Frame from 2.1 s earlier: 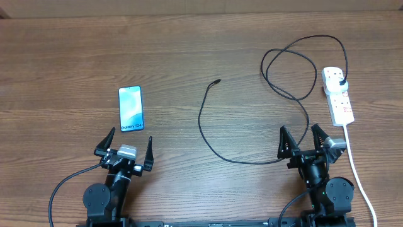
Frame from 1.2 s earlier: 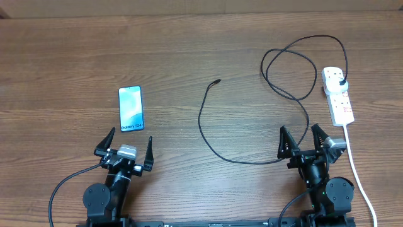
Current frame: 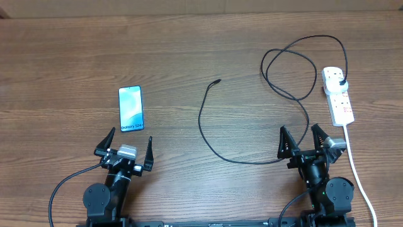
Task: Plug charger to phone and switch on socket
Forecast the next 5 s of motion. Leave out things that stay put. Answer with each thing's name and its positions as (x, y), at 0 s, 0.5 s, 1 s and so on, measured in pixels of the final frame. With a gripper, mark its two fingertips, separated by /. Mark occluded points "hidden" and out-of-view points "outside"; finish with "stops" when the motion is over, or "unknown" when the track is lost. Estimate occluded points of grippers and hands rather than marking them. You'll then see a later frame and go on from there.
robot's left gripper: (115, 129)/(149, 137) (117, 126)/(152, 136) (114, 119)/(150, 130) (109, 82)/(145, 93) (116, 67)/(148, 71) (117, 82)/(147, 82) (111, 94)/(141, 88) (114, 103)/(142, 97) (118, 103)/(146, 99) (120, 112)/(148, 108) (122, 112)/(147, 109)

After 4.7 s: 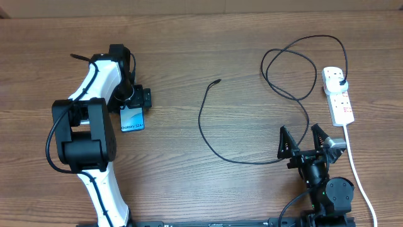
Galaxy smartphone with blue screen: (131, 108) (140, 110) (149, 112) (153, 113) (154, 113) (156, 113) (157, 112) (157, 112) (157, 115) (156, 106) (164, 105)
robot's left gripper: (120, 112)/(148, 109) (125, 112)/(149, 109) (142, 113)/(167, 111) (142, 112)/(167, 115) (145, 112)/(165, 112) (146, 116)/(167, 109) (145, 115)/(168, 106) (146, 115)/(166, 106) (146, 116)/(165, 108) (145, 108)/(165, 100) (156, 109)/(175, 99)

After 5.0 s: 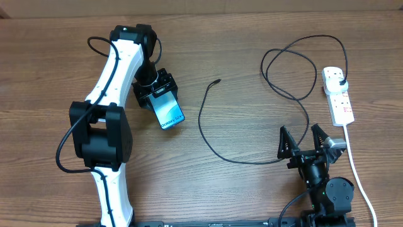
Galaxy smartphone with blue screen: (164, 105) (167, 106) (181, 106) (191, 103) (187, 94) (184, 84) (181, 77) (180, 79) stops
robot's left gripper: (156, 109)/(175, 99) (159, 111)/(179, 99) (175, 111)/(192, 96) (182, 107)/(194, 86) (177, 92)/(182, 68) (178, 88)/(181, 63) (178, 88)/(181, 63) (177, 91)/(181, 66) stops
robot's right gripper: (284, 127)/(313, 126) (284, 127)/(313, 126) (284, 127)/(313, 126) (284, 127)/(313, 126) (284, 127)/(313, 126) (284, 127)/(313, 126) (285, 127)/(315, 126) (283, 128)/(312, 127) (282, 130)/(308, 131) (289, 116)/(318, 121) (295, 98)/(329, 107)

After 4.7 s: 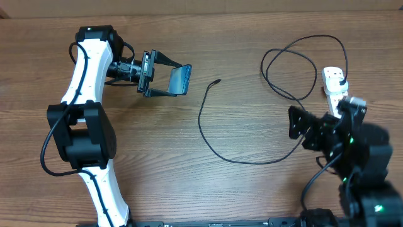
Galaxy smartphone with blue screen: (180, 80) (179, 82) (178, 84) (177, 91) (183, 93) (186, 94) (189, 94) (192, 94) (194, 92) (208, 89) (235, 86)
robot's left gripper: (176, 91)/(180, 67) (176, 92)/(180, 68) (174, 95)/(179, 71) (168, 101)/(175, 80) (178, 103)/(184, 83) (183, 104)/(190, 84) (186, 104)/(193, 83) (188, 102)/(195, 82) (189, 102)/(195, 82) (188, 105)/(199, 76) (189, 91)/(204, 72)
robot's right gripper: (292, 108)/(323, 115) (296, 88)/(330, 98) (278, 87)/(308, 97) (252, 89)/(278, 98) (214, 88)/(235, 94) (199, 86)/(213, 95) (191, 92)/(200, 97) (194, 93)/(198, 95) (197, 93)/(197, 93) (207, 90)/(207, 90) (246, 79)/(246, 79)

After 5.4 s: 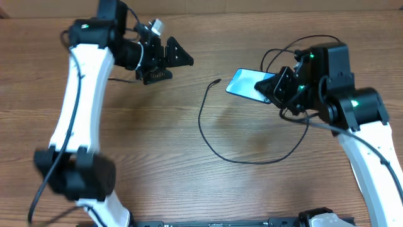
Galaxy smartphone with blue screen: (252, 86) (251, 87) (234, 66) (222, 57) (216, 59) (211, 62) (208, 64) (208, 64) (194, 63) (180, 64) (173, 66)
robot's left gripper: (172, 74)/(192, 61) (182, 72)/(197, 63) (195, 69)/(204, 58) (202, 64)/(208, 51) (201, 57)/(204, 49) (200, 55)/(202, 49) (202, 54)/(203, 51) (203, 53)/(203, 52) (200, 52)/(201, 52) (170, 47)/(170, 46) (172, 49)/(172, 49)
robot's right gripper: (259, 88)/(259, 88) (257, 95)/(257, 95) (243, 68)/(243, 68) (223, 63)/(223, 63) (218, 65)/(218, 65) (212, 68)/(212, 68) (210, 69)/(210, 69) (210, 68)/(210, 70) (211, 64)/(209, 76) (241, 85)/(247, 96) (242, 102)/(248, 108)

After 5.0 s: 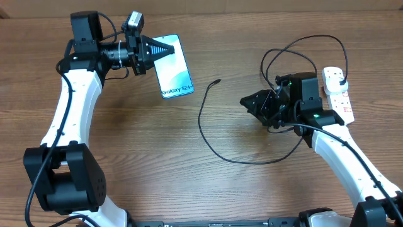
Galaxy smartphone with blue screen: (173, 66) (173, 66) (173, 66) (173, 66) (173, 66) (173, 67) (173, 68) (173, 69) (176, 66) (180, 62) (183, 58)
black charger cable: (278, 96) (278, 96) (278, 96) (278, 96) (278, 96) (280, 96) (284, 97) (287, 98) (284, 100) (279, 102) (276, 104)
robot's left gripper: (172, 49)/(172, 49) (172, 49)/(172, 49) (172, 50)/(172, 50) (172, 50)/(172, 50) (172, 50)/(172, 50) (172, 50)/(172, 50) (172, 50)/(172, 50) (174, 52)/(174, 52) (184, 55)/(184, 55) (186, 53)/(186, 53) (186, 39)/(186, 38)
robot's right gripper: (242, 102)/(248, 108) (223, 79)/(229, 85) (215, 74)/(221, 80) (215, 82)/(219, 86) (211, 79)/(215, 84) (212, 83)/(212, 83) (218, 90)/(218, 90) (230, 81)/(230, 81) (241, 112)/(241, 112) (226, 120)/(226, 120) (191, 118)/(191, 118)

